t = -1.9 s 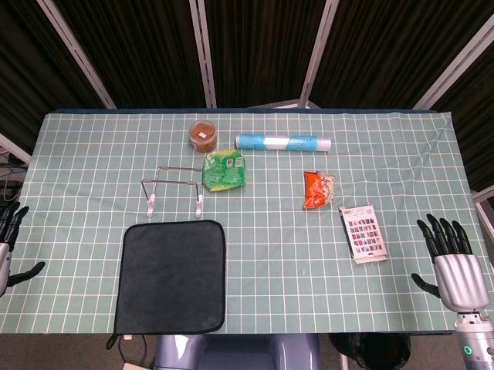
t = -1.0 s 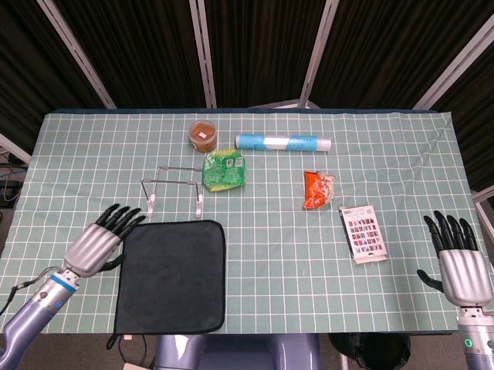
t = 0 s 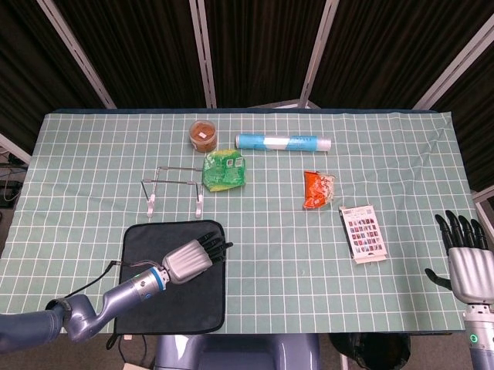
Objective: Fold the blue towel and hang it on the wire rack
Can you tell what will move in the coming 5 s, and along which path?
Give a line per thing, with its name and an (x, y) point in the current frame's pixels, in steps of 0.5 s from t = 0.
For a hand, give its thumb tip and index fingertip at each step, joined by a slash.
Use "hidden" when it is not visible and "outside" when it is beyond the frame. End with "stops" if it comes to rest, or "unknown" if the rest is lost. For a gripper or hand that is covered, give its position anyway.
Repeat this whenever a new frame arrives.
blue and gray towel: (172, 277) (172, 277) (172, 277) (172, 277) (170, 277) (166, 277) (158, 277) (151, 277) (145, 278) (142, 278) (140, 279)
left robot hand: (223, 257)/(232, 244) (229, 261)/(238, 247) (226, 261)/(237, 246) (227, 263)/(240, 246) (224, 263)/(238, 245) (209, 262)/(224, 243) (185, 262)/(199, 243) (161, 263)/(176, 243) (139, 267)/(155, 243) (129, 269)/(146, 242) (111, 275)/(135, 235)
right robot hand: (425, 270)/(435, 215) (426, 269)/(435, 214) (426, 269)/(436, 214) (426, 269)/(436, 214) (425, 269)/(435, 214) (423, 269)/(432, 215) (421, 270)/(430, 216) (419, 271)/(428, 216) (418, 271)/(425, 217) stops

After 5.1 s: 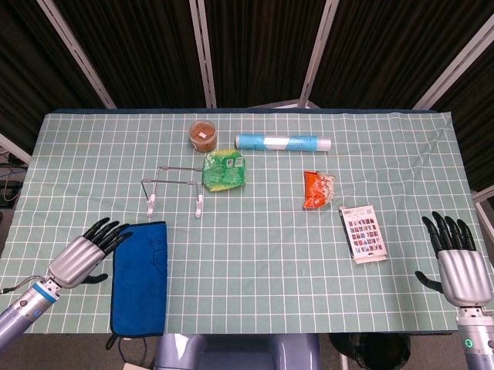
blue and gray towel: (139, 280) (139, 280) (139, 280) (139, 280) (140, 280) (140, 279) (142, 274) (153, 245) (161, 205) (168, 192) (171, 191)
left robot hand: (107, 276)/(132, 234) (119, 252)/(136, 212) (140, 236)/(151, 213) (155, 234)/(165, 216) (161, 234)/(169, 222) (161, 233)/(166, 227) (158, 228)/(163, 223) (152, 204)/(157, 196) (154, 165)/(158, 154) (169, 148)/(175, 135) (178, 146)/(186, 123)
right robot hand: (415, 272)/(422, 217) (415, 272)/(421, 217) (416, 271)/(423, 217) (417, 271)/(423, 217) (417, 271)/(423, 217) (417, 271)/(423, 217) (417, 271)/(423, 216) (419, 271)/(427, 216) (420, 270)/(430, 215) (422, 269)/(432, 214) (424, 269)/(434, 214)

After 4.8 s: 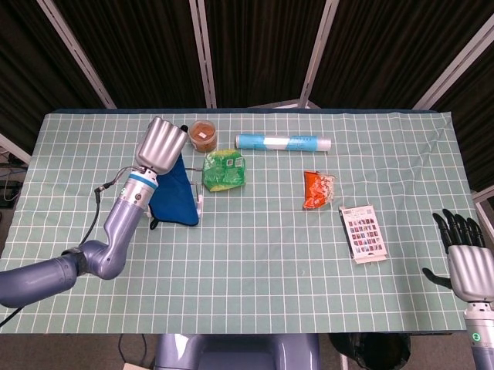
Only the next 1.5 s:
left robot hand: (180, 143)/(186, 129) (175, 152)/(185, 115) (173, 157)/(180, 107) (111, 196)/(104, 139)

